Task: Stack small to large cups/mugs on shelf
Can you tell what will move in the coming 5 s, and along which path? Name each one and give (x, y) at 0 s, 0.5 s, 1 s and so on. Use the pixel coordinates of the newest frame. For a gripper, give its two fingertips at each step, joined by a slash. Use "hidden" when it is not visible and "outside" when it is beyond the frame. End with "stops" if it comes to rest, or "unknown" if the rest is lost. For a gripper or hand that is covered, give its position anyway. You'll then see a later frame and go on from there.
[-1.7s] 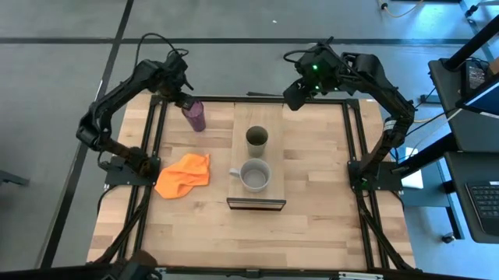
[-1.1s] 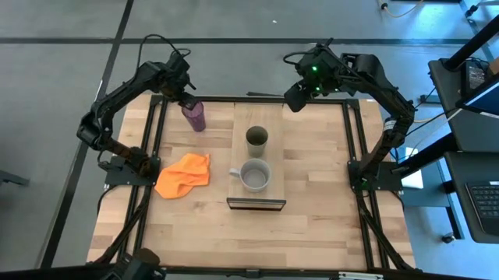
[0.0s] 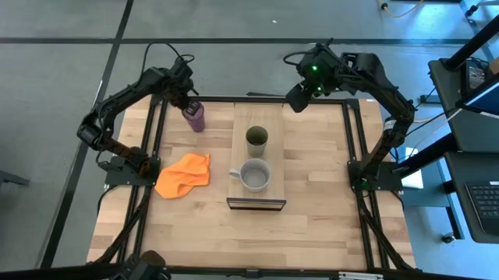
purple translucent cup: (194, 117) (209, 100) (225, 96) (244, 101) (253, 107) (255, 111) (255, 111) stops
robot's left gripper: (187, 106)/(188, 106) (191, 92)/(191, 92) (219, 79)/(219, 79) (237, 84)/(237, 84) (244, 95)/(244, 95) (249, 98)/(249, 98) (249, 98)/(249, 99) stops
robot's right gripper: (291, 92)/(300, 85) (294, 100)/(302, 92) (318, 104)/(327, 98) (326, 118)/(335, 113) (316, 126)/(324, 122) (317, 124)/(325, 119) (299, 121)/(306, 115) (289, 123)/(290, 122) (278, 125)/(278, 125) (273, 126)/(273, 126) (272, 127)/(272, 127)

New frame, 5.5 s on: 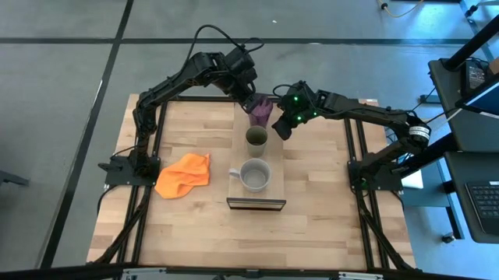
robot's left gripper: (252, 99)/(254, 102) (250, 97)/(252, 100) (234, 79)/(236, 82) (236, 97)/(237, 101) (247, 122)/(247, 127) (234, 135)/(234, 141) (209, 136)/(208, 141) (192, 137)/(191, 141) (184, 129)/(184, 132) (174, 131)/(174, 135) (183, 141)/(182, 144)
robot's right gripper: (272, 127)/(272, 127) (272, 128)/(272, 128) (276, 116)/(276, 115) (300, 121)/(299, 120) (320, 146)/(319, 145) (324, 163)/(323, 162) (346, 160)/(345, 159) (363, 167)/(361, 166) (363, 169)/(362, 168) (360, 170)/(359, 169) (358, 176)/(357, 176)

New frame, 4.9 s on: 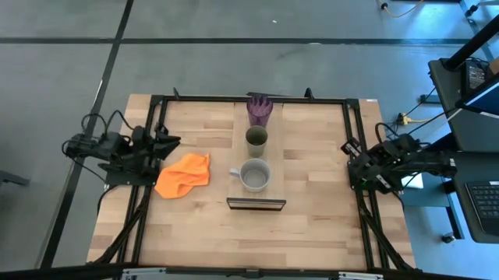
robot's left gripper: (180, 138)/(180, 142) (182, 143)/(181, 147) (183, 143)/(182, 147) (193, 145)/(194, 149) stops
robot's right gripper: (357, 176)/(356, 175) (354, 173)/(353, 172) (356, 175)/(355, 174) (340, 192)/(339, 191) (331, 190)/(330, 189) stops

